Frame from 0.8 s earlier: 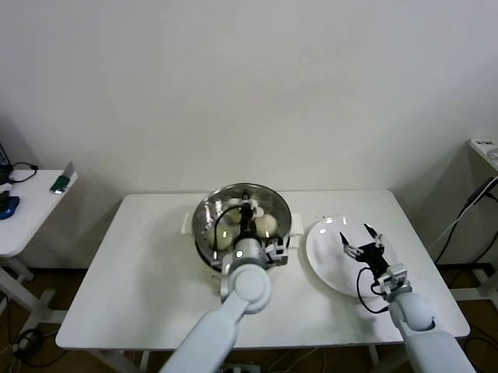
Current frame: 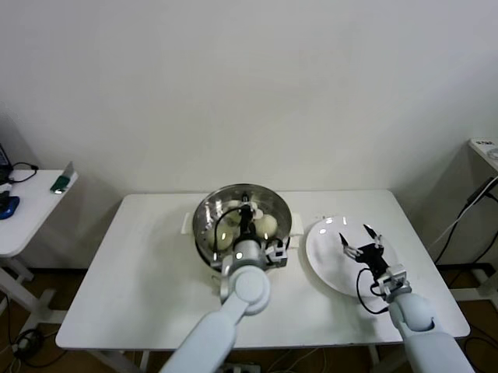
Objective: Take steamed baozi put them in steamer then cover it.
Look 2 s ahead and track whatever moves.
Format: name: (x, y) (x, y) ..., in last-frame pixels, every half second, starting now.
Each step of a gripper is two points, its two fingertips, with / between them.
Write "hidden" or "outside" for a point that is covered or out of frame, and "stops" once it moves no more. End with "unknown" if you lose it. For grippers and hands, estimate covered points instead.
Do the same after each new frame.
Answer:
robot's left gripper: (244, 192)/(244, 194) (241, 187)/(241, 198) (235, 185)/(238, 208) (214, 187)/(223, 211) (137, 200)/(165, 218)

